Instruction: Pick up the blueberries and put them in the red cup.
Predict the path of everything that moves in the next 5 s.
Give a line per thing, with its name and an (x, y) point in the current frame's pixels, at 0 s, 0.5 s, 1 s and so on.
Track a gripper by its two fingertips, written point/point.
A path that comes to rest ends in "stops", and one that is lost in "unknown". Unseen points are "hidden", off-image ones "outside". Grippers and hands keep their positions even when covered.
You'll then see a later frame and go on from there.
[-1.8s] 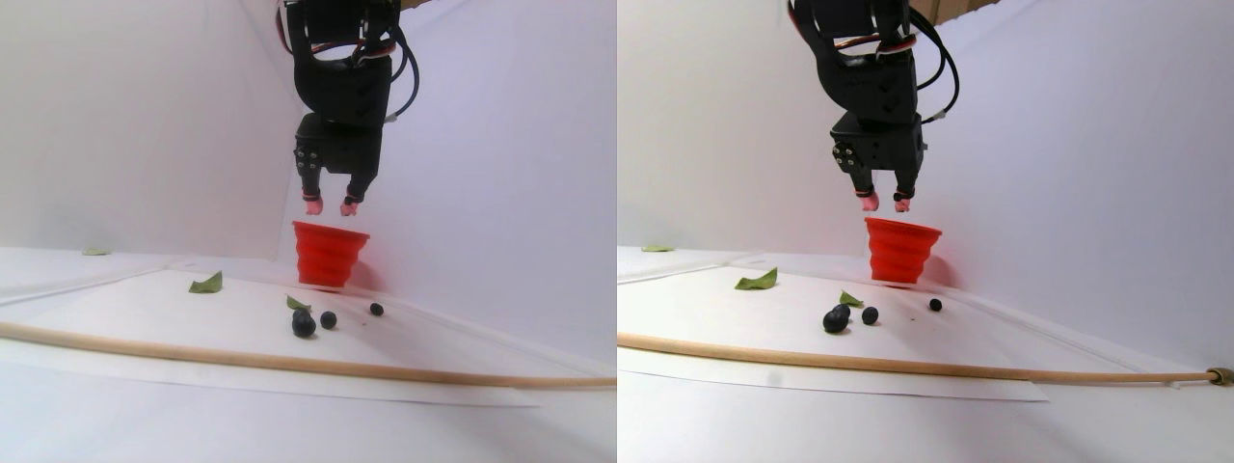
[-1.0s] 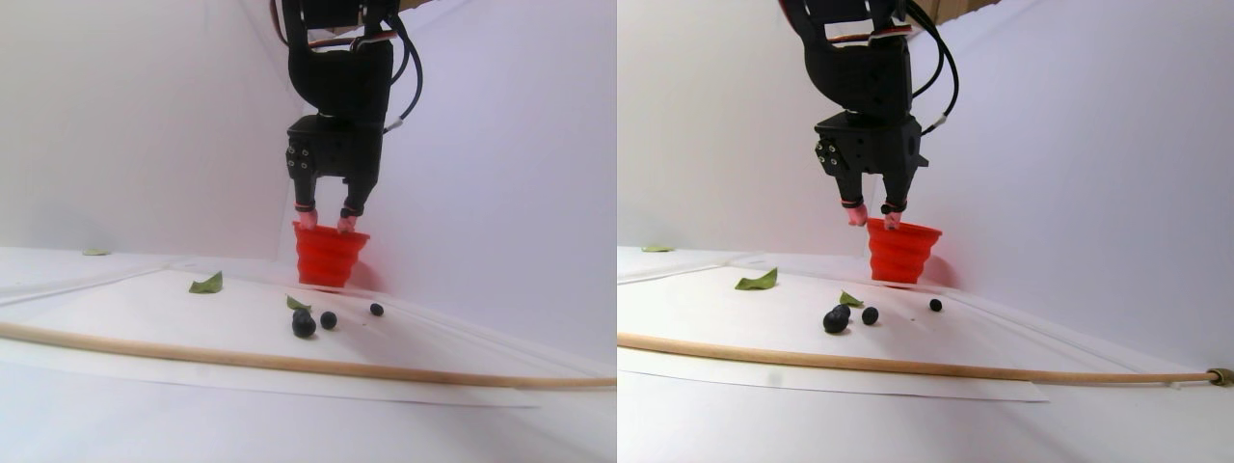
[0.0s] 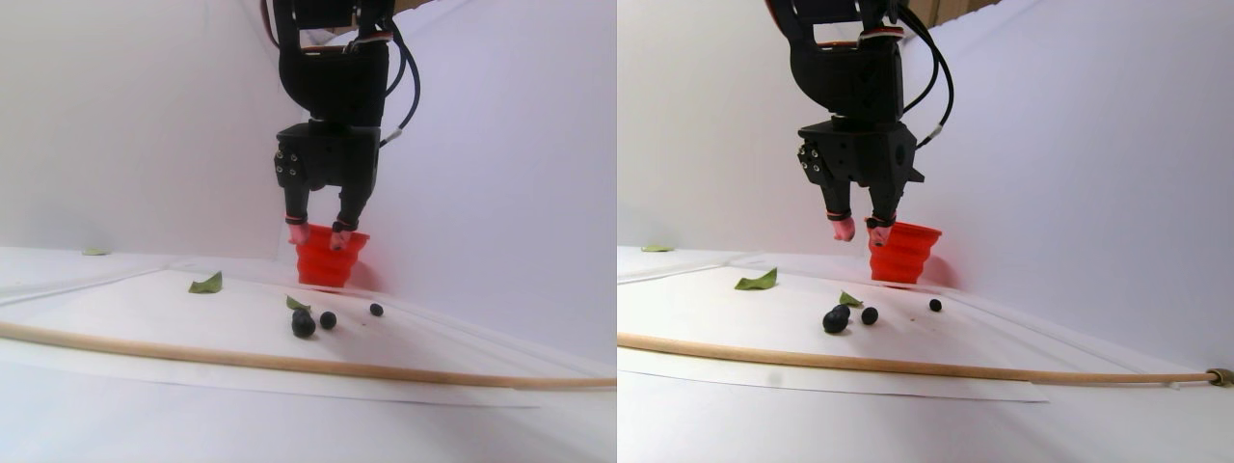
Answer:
black gripper with pink tips: (297, 241)/(337, 247) (291, 258)/(330, 264) (287, 276)/(330, 284) (286, 284)/(330, 293) (285, 291)/(328, 301) (283, 297)/(326, 307) (281, 303)/(324, 313) (280, 309)/(322, 317) stops

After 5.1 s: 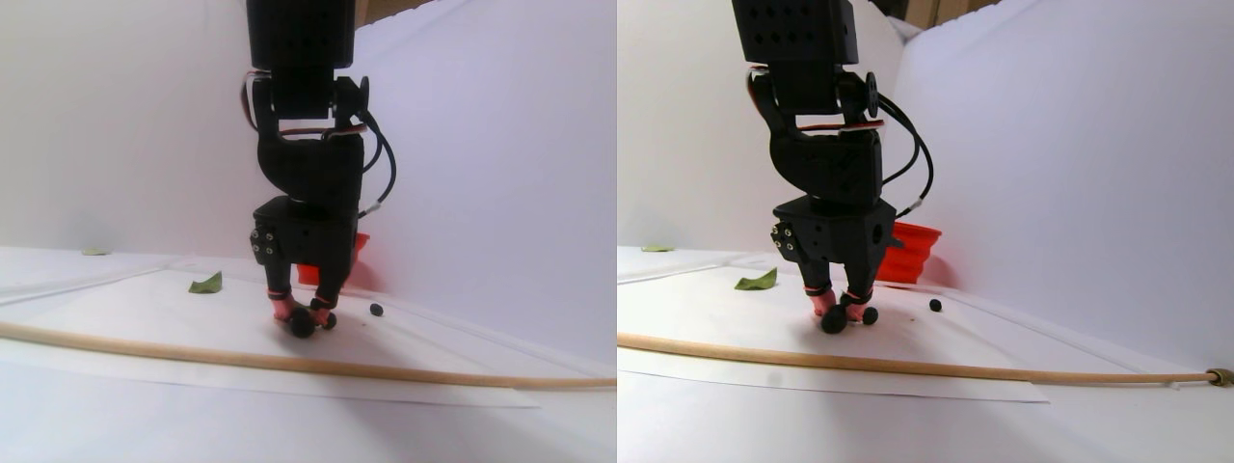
blueberry: (301, 316) (306, 285) (317, 259) (324, 244) (329, 228) (335, 209) (336, 205) (337, 204) (336, 206) hidden hidden
black gripper with pink tips: (285, 316)/(318, 322) (291, 286)/(322, 289) (302, 261)/(332, 262) (311, 246)/(340, 246) (316, 230)/(344, 229) (323, 211)/(348, 209) stops

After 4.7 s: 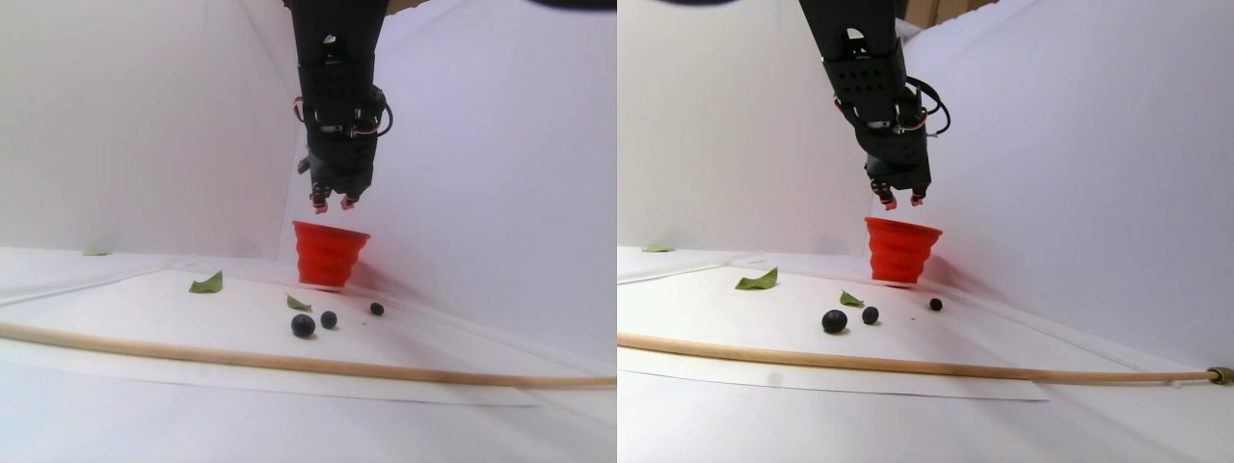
black gripper with pink tips: (320, 210)/(349, 206) (318, 212)/(347, 208) (315, 213)/(346, 210) (313, 217)/(345, 215) (312, 213)/(345, 213) (311, 209)/(345, 209) (310, 218)/(345, 219) (312, 231)/(351, 233) (317, 241)/(357, 245) (320, 246)/(361, 250) (322, 253)/(363, 257)

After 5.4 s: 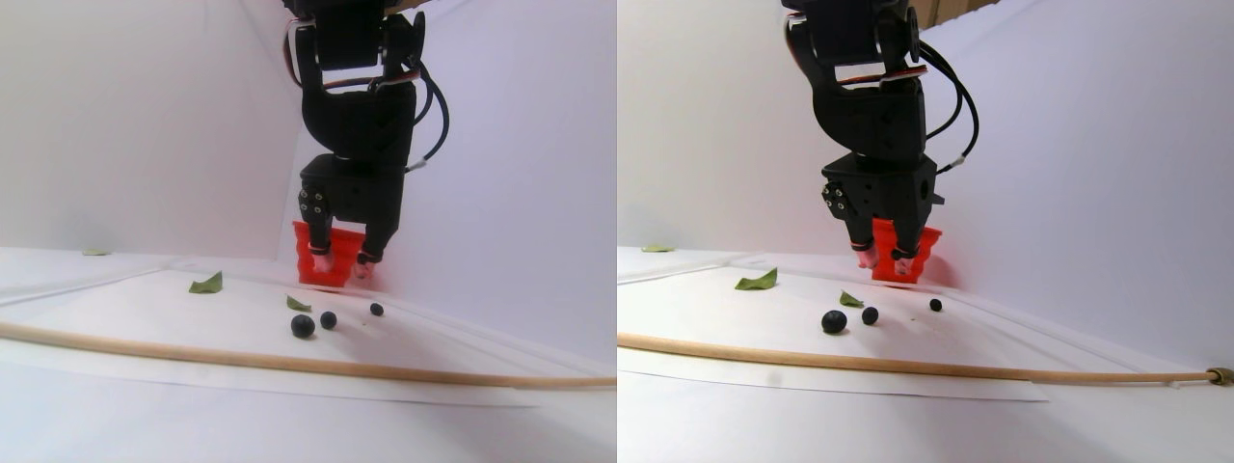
blueberry: (328, 320) (328, 320) (328, 320) (328, 320) (328, 320) (328, 320) (329, 320) (330, 320) (330, 306) (330, 278) (332, 262)
black gripper with pink tips: (322, 268)/(364, 274) (316, 284)/(360, 291) (310, 299)/(355, 309) (308, 309)/(351, 319) (307, 316)/(349, 328) (313, 316)/(349, 328) (316, 316)/(347, 328) (316, 316)/(346, 328) (316, 303)/(345, 312) (317, 278)/(346, 281) (319, 262)/(347, 264)

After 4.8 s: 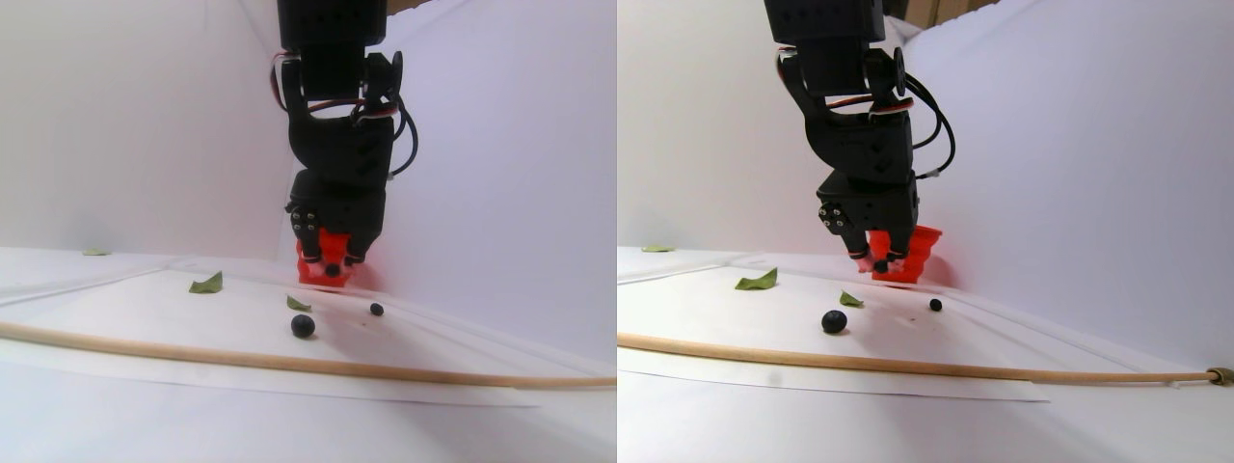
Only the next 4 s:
blueberry: (332, 270) (333, 250) (335, 230) (336, 209) (337, 202) (337, 202) (337, 206) hidden hidden
black gripper with pink tips: (318, 270)/(347, 272) (320, 251)/(348, 252) (322, 232)/(349, 232) (324, 211)/(349, 209) stops

